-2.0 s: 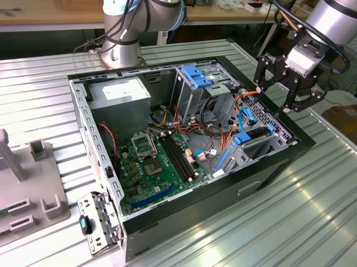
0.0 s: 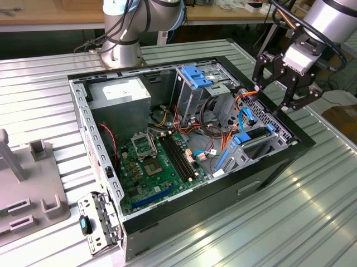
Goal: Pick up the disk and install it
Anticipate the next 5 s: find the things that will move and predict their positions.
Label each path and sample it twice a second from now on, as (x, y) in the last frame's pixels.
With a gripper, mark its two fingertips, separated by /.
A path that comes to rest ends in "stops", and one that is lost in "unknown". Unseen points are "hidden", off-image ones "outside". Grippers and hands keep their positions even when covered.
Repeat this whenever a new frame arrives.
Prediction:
gripper: (258, 99)/(276, 112) (258, 99)/(276, 112) (258, 99)/(276, 112) (257, 98)/(275, 111) (256, 96)/(273, 108) (257, 94)/(274, 106) (258, 93)/(275, 105) (258, 92)/(275, 103) (258, 91)/(275, 102) stops

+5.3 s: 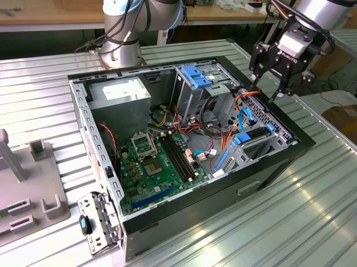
gripper: (255, 88)/(272, 99) (256, 88)/(273, 98) (257, 89)/(274, 99) (258, 88)/(275, 99) (259, 89)/(274, 98) (259, 89)/(273, 97) (259, 89)/(272, 97) (257, 90)/(271, 98) (258, 91)/(270, 98) (263, 93)/(266, 95) (264, 92)/(267, 94)

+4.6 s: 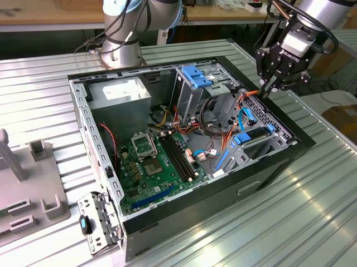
black power connector with orange wires: (261, 95) (261, 94) (260, 95) (259, 97) (257, 99) (256, 101) (255, 102) (257, 104) (257, 106) stops
gripper: (263, 93)/(266, 94) (264, 92)/(267, 94) (264, 92)/(266, 94) (261, 95)/(264, 97) (259, 97)/(262, 99) (257, 99)/(260, 101) (257, 102)/(260, 104) (257, 103)/(260, 105) (259, 105)/(262, 107) stops

